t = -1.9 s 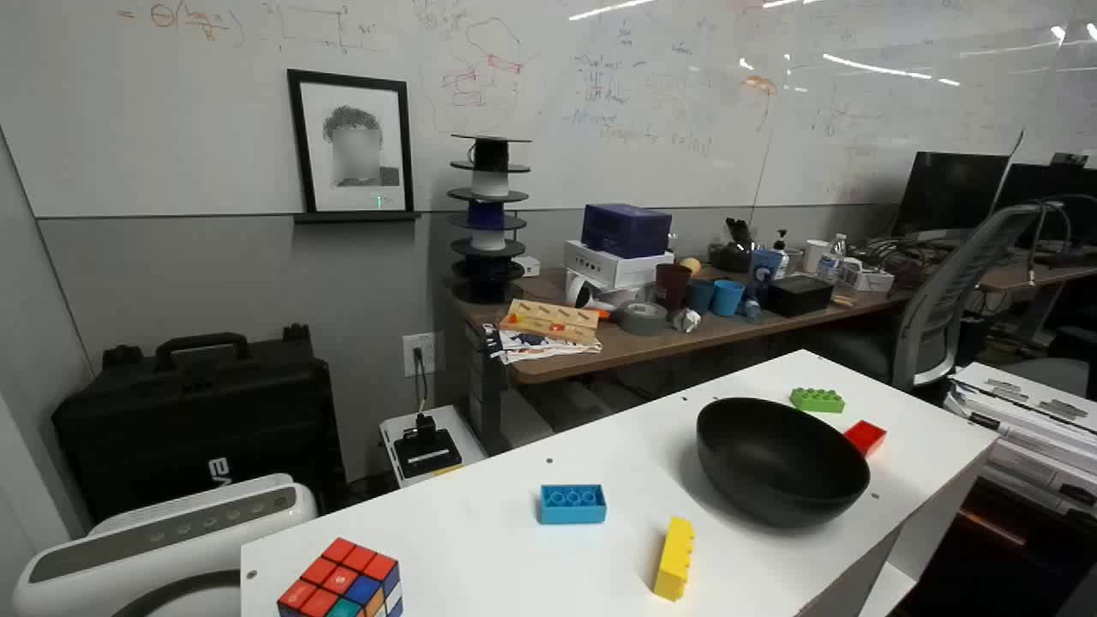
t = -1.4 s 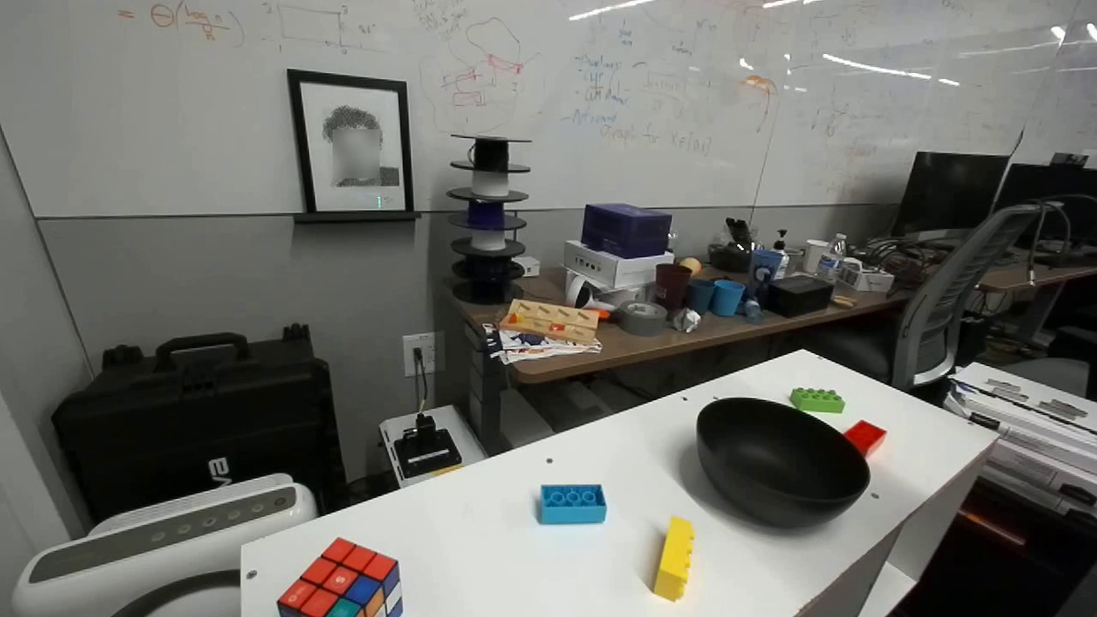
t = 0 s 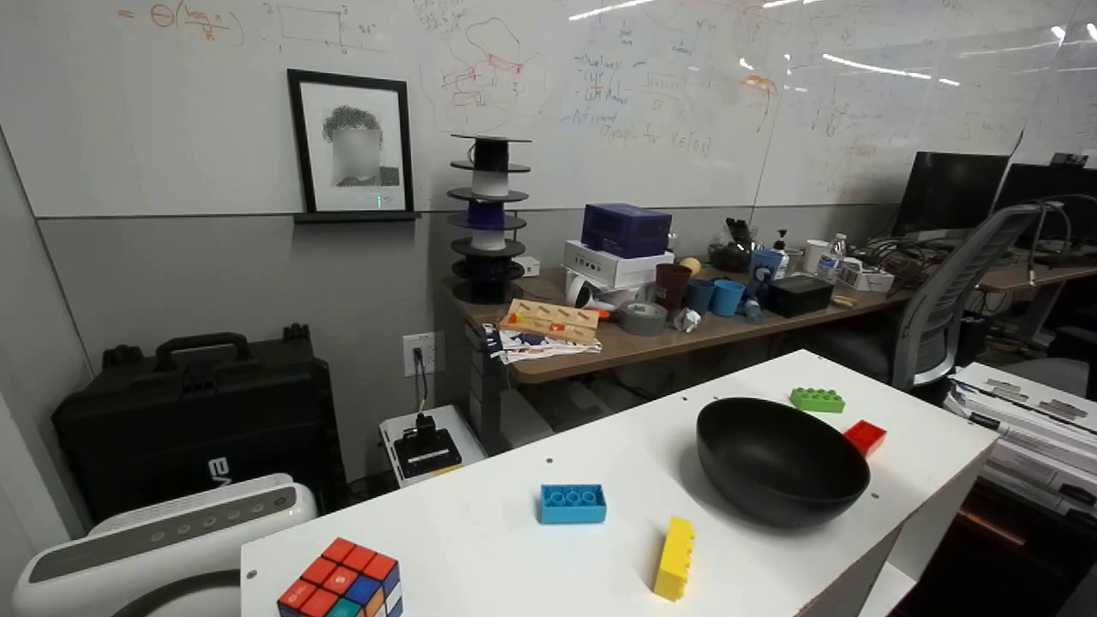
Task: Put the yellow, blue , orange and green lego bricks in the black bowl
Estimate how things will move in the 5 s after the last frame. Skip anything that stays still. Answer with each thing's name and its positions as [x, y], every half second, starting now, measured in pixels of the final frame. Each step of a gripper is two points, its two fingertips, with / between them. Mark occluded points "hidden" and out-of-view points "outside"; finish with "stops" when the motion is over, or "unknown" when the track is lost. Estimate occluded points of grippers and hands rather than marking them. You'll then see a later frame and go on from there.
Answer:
gripper: outside outside outside outside outside outside/[1018, 454] [911, 513]/[819, 530] [792, 518]/[707, 536] [733, 521]/[650, 537] [725, 543]/[648, 557] [698, 557]/[665, 564]

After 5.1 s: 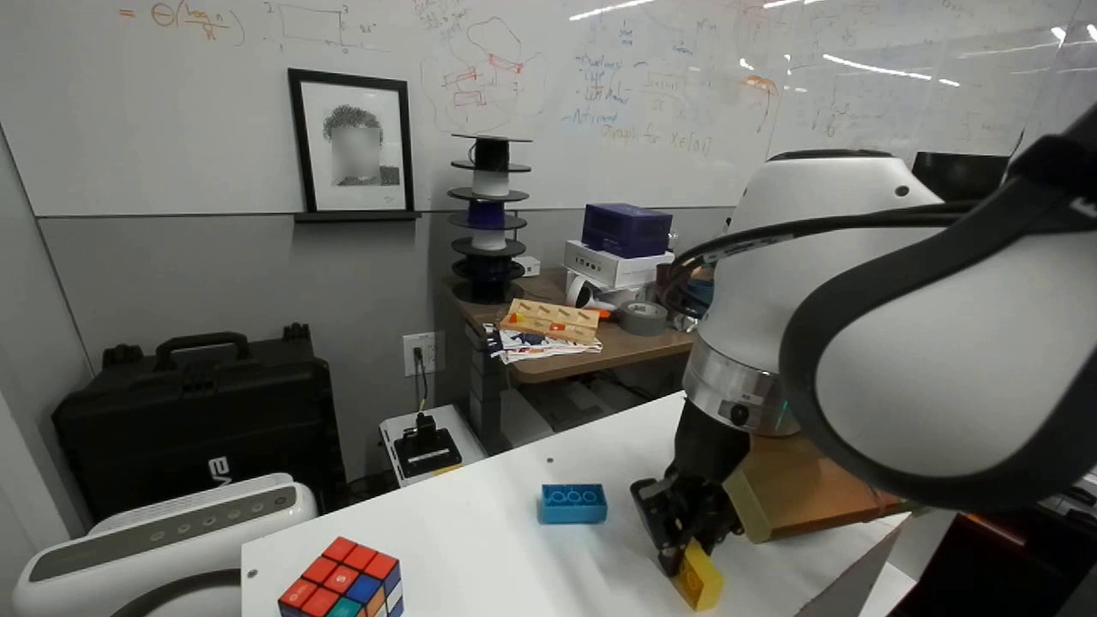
yellow lego brick: [696, 574] [729, 521] [784, 405] [812, 389] [794, 430] [776, 471] [770, 485] stops
gripper: [693, 563]/[669, 569] [713, 527]/[689, 531] [796, 381]/[773, 377] [831, 382]/[779, 375] [857, 376]/[779, 370] [923, 397]/[854, 425] [946, 415]/[898, 476] [940, 415]/[893, 476] [833, 450]/[816, 542] [687, 449]/[688, 544] [627, 418]/[642, 494]

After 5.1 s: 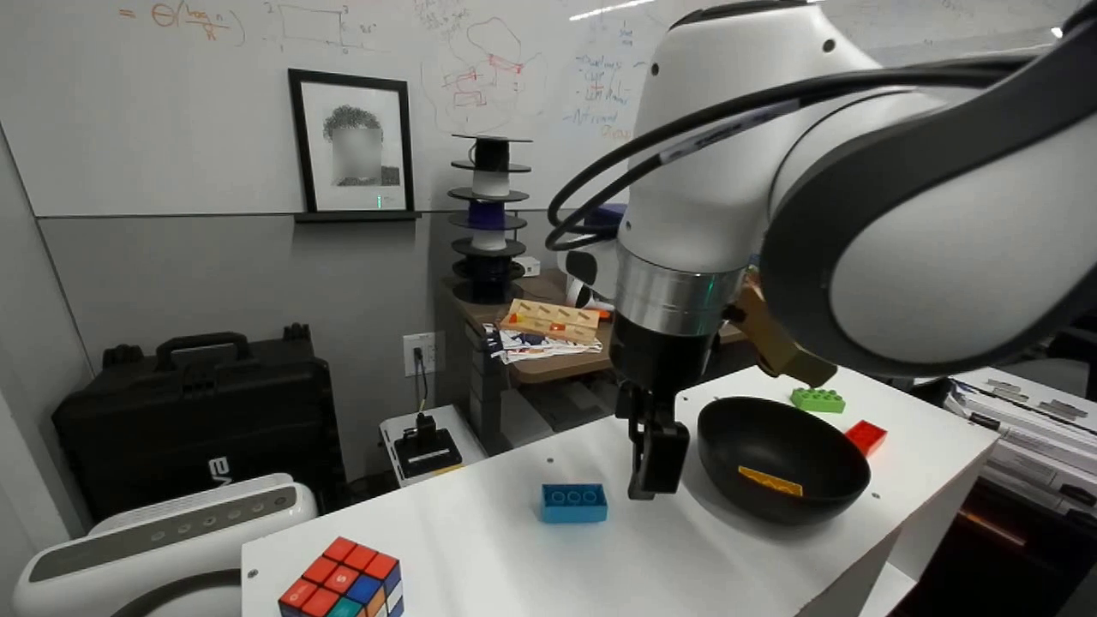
yellow lego brick: [770, 485] [770, 485] [770, 485] [770, 485] [770, 485] [770, 485] [770, 485] [770, 485] [770, 485] [749, 473] [749, 471]
blue lego brick: [573, 504] [573, 504] [573, 504] [571, 505] [597, 457] [631, 395] [664, 334] [737, 369] [816, 418] [769, 461] [768, 461]
gripper: [624, 420]/[640, 494] [600, 452]/[623, 521] [598, 472]/[625, 538] [596, 497]/[611, 530] [588, 499]/[599, 524] [577, 411]/[582, 433] [679, 344]/[677, 360] [785, 375]/[775, 389] [859, 437]/[839, 452] [871, 420]/[812, 448] [890, 380]/[809, 387]

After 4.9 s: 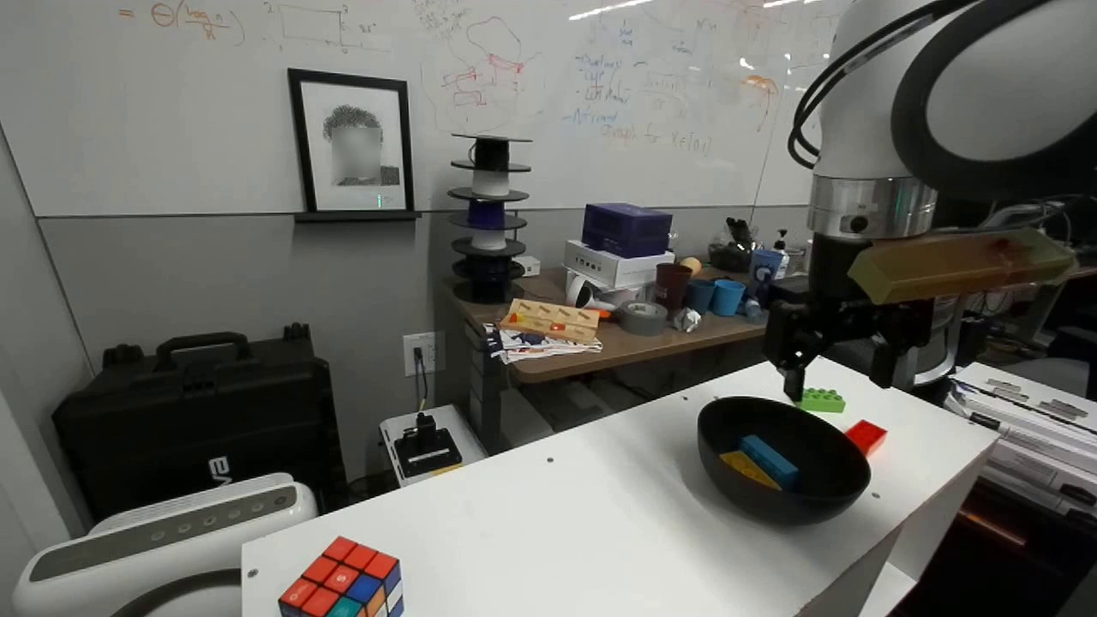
orange-red lego brick: [862, 440] [862, 440] [862, 440] [862, 440] [862, 440] [862, 440] [865, 442] [851, 434] [846, 429] [832, 429] [816, 430]
gripper: [875, 385]/[796, 399] [931, 376]/[845, 364] [877, 389]/[804, 360] [874, 426]/[804, 394] [910, 436]/[833, 408] [925, 453]/[843, 431] [923, 453]/[852, 438] [870, 434]/[841, 427] [862, 431]/[833, 423] [875, 370]/[844, 361] [837, 349]/[803, 340]

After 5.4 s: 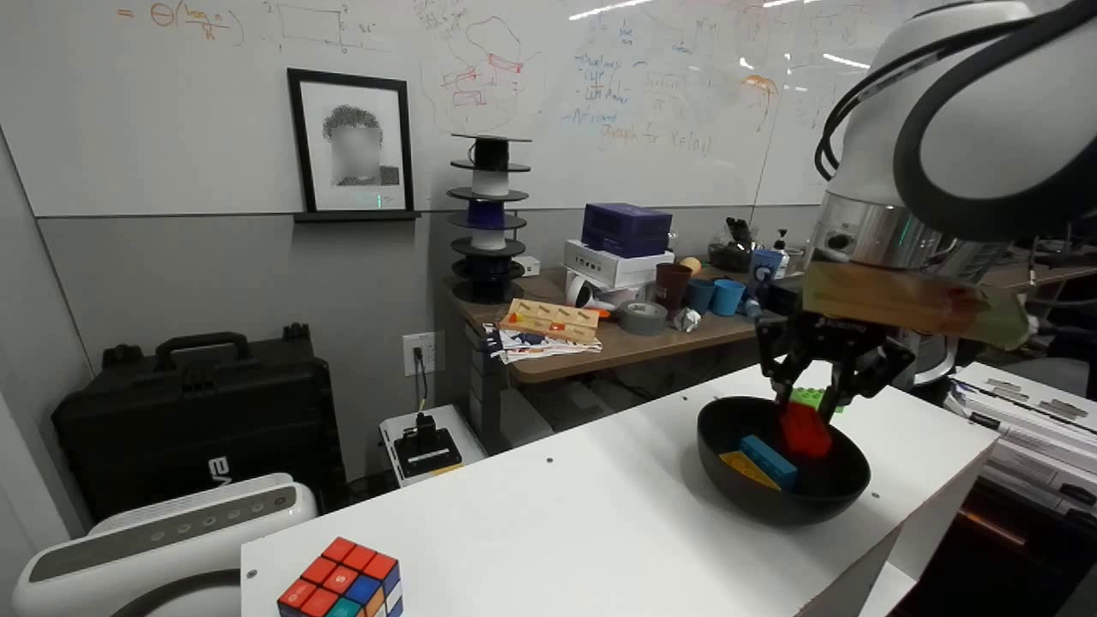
orange-red lego brick: [804, 430] [793, 482] stops
green lego brick: [818, 399] [818, 399] [818, 399] [818, 399] [818, 399] [818, 399] [818, 399] [805, 395] [799, 359] [808, 350] [819, 386]
gripper: [821, 420]/[781, 412] [834, 401]/[753, 381] [885, 369]/[814, 334] [877, 380]/[821, 341] [853, 403]/[806, 365] [845, 411]/[803, 375] [835, 426]/[795, 393] [813, 412]/[796, 397] [801, 385]/[781, 370] [810, 350]/[782, 333] [842, 414]/[803, 396]

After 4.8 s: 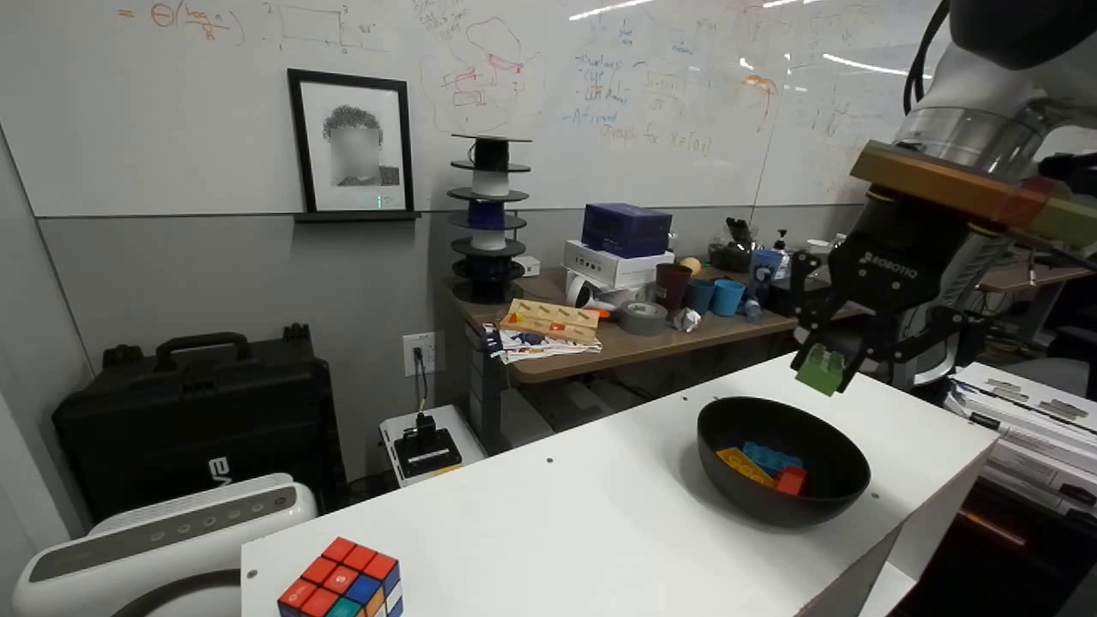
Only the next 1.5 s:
green lego brick: [821, 368] [816, 412] [746, 445] [737, 444]
gripper: [837, 391]/[800, 373] [839, 430]/[798, 412] [847, 395]/[758, 368] [1011, 351]/[897, 347]

